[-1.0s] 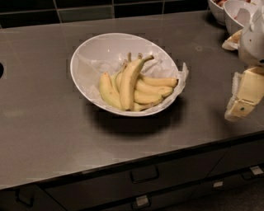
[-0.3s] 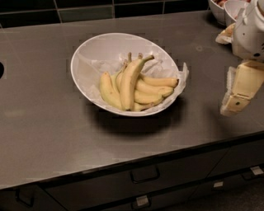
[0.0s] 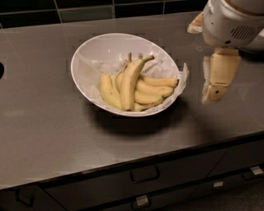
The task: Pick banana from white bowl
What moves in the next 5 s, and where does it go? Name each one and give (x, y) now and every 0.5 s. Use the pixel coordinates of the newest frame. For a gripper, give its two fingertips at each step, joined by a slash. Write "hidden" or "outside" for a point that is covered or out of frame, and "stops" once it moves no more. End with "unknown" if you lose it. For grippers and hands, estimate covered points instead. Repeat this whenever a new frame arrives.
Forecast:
robot gripper: (189, 30)/(207, 103) (151, 27)/(180, 92) (131, 32)/(160, 87) (127, 40)/(150, 83) (124, 48)/(141, 80) (117, 53)/(136, 84) (111, 59)/(130, 89) (115, 61)/(132, 88) (119, 61)/(137, 87) (119, 60)/(137, 85) (117, 60)/(134, 84)

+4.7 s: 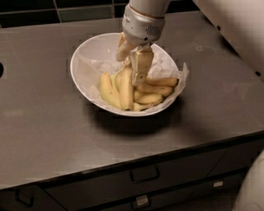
yellow banana: (130, 81) (129, 81) (130, 81) (130, 82) (130, 83) (130, 83) (126, 82) (121, 78) (118, 73) (125, 72) (140, 71)
robot gripper: (118, 59)/(136, 84) (116, 60)/(134, 84) (117, 62)/(134, 85) (118, 64)/(135, 87) (119, 68)/(136, 88) (121, 72)/(137, 88) (121, 71)/(134, 86) (118, 67)/(129, 81) (115, 62)/(127, 77) (120, 61)/(134, 77) (136, 59)/(149, 79)

